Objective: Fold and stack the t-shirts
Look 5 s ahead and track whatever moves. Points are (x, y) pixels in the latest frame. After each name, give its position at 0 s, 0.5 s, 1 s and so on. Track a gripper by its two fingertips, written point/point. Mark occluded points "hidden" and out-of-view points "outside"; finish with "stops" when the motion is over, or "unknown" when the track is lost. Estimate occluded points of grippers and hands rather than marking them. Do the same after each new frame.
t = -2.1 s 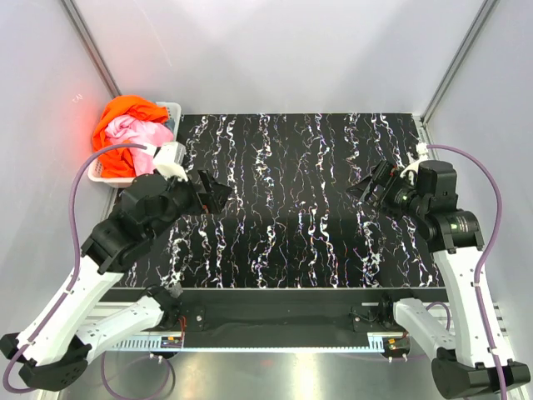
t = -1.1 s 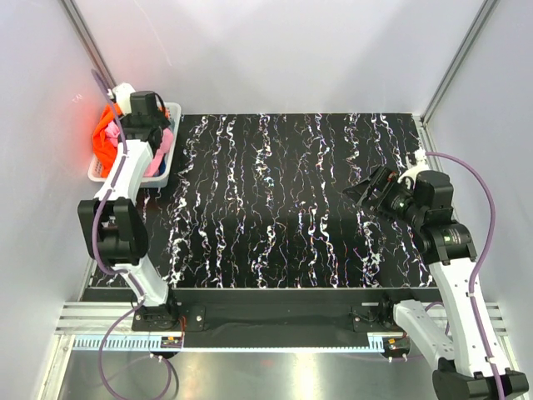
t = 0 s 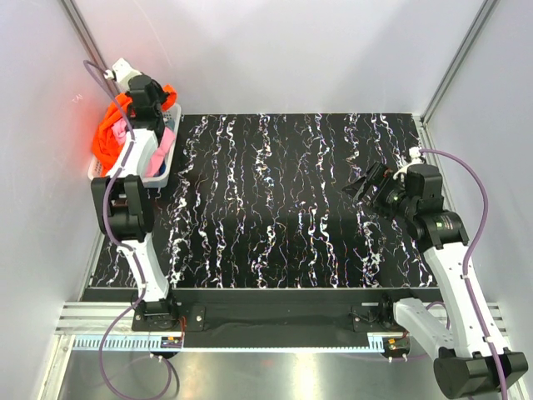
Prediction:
orange t-shirt: (127, 127) (191, 103) (269, 152) (289, 203) (289, 203) (289, 203) (291, 204) (303, 206) (320, 210) stops
left gripper: (166, 95)/(166, 99) (201, 52)/(199, 57) (228, 116)/(226, 123) (235, 202)/(228, 221) (245, 203)/(245, 226) (248, 216)/(249, 242) (249, 220)/(249, 242) (244, 202)/(242, 211) (264, 164)/(262, 180) (315, 268)/(305, 278) (317, 269)/(313, 281)
right gripper: (342, 189)/(356, 202) (346, 192)/(362, 204) (349, 197)/(363, 207) (347, 195)/(358, 204) (356, 171)/(366, 187) (361, 159)/(366, 172) (367, 161)/(371, 167) (386, 165)/(389, 169) (391, 177)/(395, 182) stops

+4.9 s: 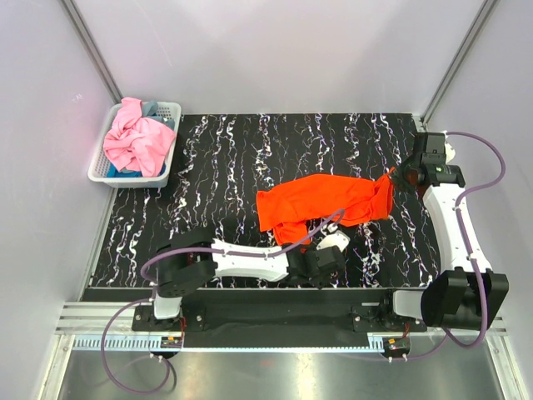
orange t-shirt: (320, 210) (327, 209) (331, 203) (328, 206) (323, 208) (321, 210) (317, 212) (316, 213) (316, 213) (316, 214) (318, 217)
left gripper: (318, 268)/(313, 282) (311, 270)/(309, 277) (279, 240)/(277, 245) (268, 247)/(266, 251) (258, 251)/(255, 256) (251, 256)/(248, 260) (235, 256)/(233, 260) (231, 255)/(229, 259) (231, 255)/(229, 259) (230, 255)/(228, 259) (226, 253)/(224, 257)
right gripper: (390, 173)/(395, 182) (390, 181)/(401, 191) (388, 178)/(400, 190) (395, 193)/(406, 209) (401, 202)/(409, 218) (392, 187)/(406, 204) (304, 178)/(316, 192) (262, 207)/(275, 225) (264, 209)/(275, 225) (280, 215)/(285, 221) (325, 199)/(331, 203)

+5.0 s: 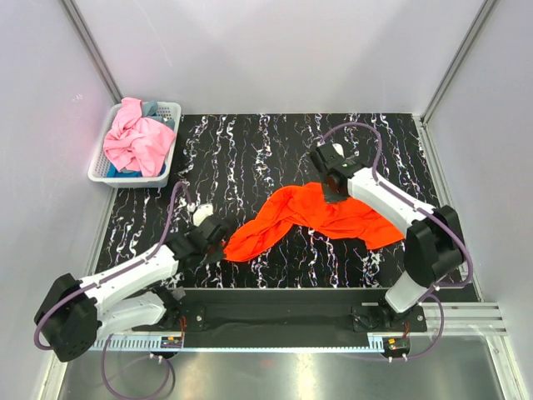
orange t-shirt: (318, 217) (317, 217) (315, 217) (314, 217) (314, 217) (314, 217) (314, 217) (309, 214) (273, 169) (280, 161) (285, 164)
left gripper: (226, 252)/(224, 257) (224, 242)/(222, 247) (222, 230)/(221, 235) (221, 219)/(219, 224) (223, 219)/(221, 224) (224, 219)/(222, 224) (225, 219)/(223, 224) (222, 215)/(220, 220) (161, 123)/(160, 129) (160, 118)/(160, 124) (175, 113)/(176, 119)
right gripper: (328, 198)/(334, 202) (313, 211)/(322, 212) (294, 221)/(305, 220) (274, 230)/(288, 228) (272, 232)/(285, 229) (273, 231)/(283, 228) (273, 229)/(278, 227) (270, 216)/(275, 215) (359, 115)/(359, 122) (385, 98)/(385, 105) (384, 90)/(384, 97)

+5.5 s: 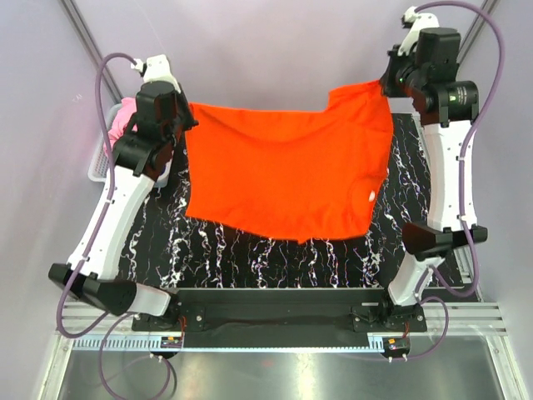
orange t-shirt: (291, 167) (295, 118) (304, 188) (308, 225) (298, 208) (289, 191) (285, 185) (285, 192) (285, 200) stops
left gripper: (191, 108)/(192, 114) (150, 101)/(148, 107) (144, 130)/(142, 135) (160, 140)/(157, 145) (180, 134)/(178, 138) (200, 127)/(198, 131) (210, 125)/(208, 130) (211, 136)/(210, 140) (210, 153)/(208, 157) (211, 157)/(205, 161) (217, 159)/(204, 162)
right gripper: (382, 82)/(383, 88) (436, 71)/(437, 77) (474, 108)/(474, 115) (468, 125)/(468, 132) (423, 122)/(424, 128) (378, 119)/(380, 124) (357, 124)/(358, 129) (351, 143)/(353, 148) (347, 168)/(350, 173) (347, 178)/(355, 182) (348, 176)/(361, 180)

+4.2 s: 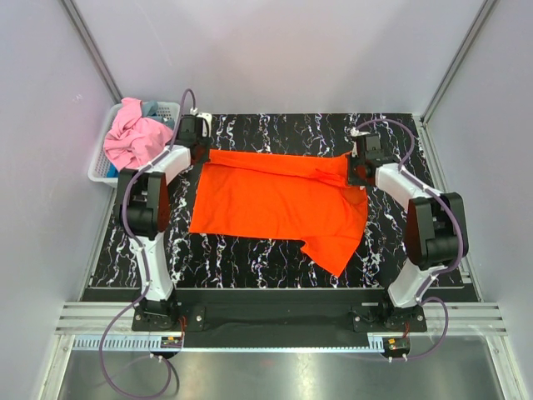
left gripper: (209, 157)/(207, 162) (213, 156)/(204, 160) (222, 164)/(206, 166) (224, 174)/(203, 177) (224, 157)/(205, 160) (233, 152)/(212, 157) (231, 154)/(210, 160) (221, 162)/(200, 167) (263, 161)/(258, 176) (280, 162)/(281, 181) (285, 165)/(285, 185)
right gripper: (348, 179)/(351, 183) (347, 177)/(357, 180) (349, 176)/(362, 180) (351, 160)/(364, 167) (351, 154)/(365, 160) (365, 168)/(371, 172) (370, 144)/(379, 150) (367, 165)/(377, 171) (353, 176)/(365, 184) (348, 186)/(361, 192) (349, 194)/(361, 198)

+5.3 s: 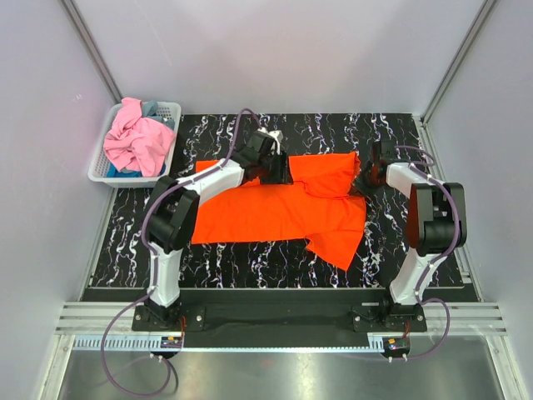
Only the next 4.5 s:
left gripper: (289, 163)/(291, 183) (285, 164)/(281, 179) (278, 162)/(266, 173) (270, 161)/(250, 166) (258, 165)/(237, 169) (255, 166)/(234, 170) (242, 178)/(222, 184) (226, 192)/(208, 200) (215, 203)/(198, 215) (210, 211)/(194, 226)
right gripper: (351, 192)/(362, 196) (357, 185)/(368, 192) (363, 179)/(375, 189) (370, 173)/(382, 186) (359, 163)/(371, 175) (361, 164)/(369, 170) (363, 180)/(371, 188) (364, 200)/(373, 212) (362, 222)/(374, 237) (356, 248)/(371, 265)

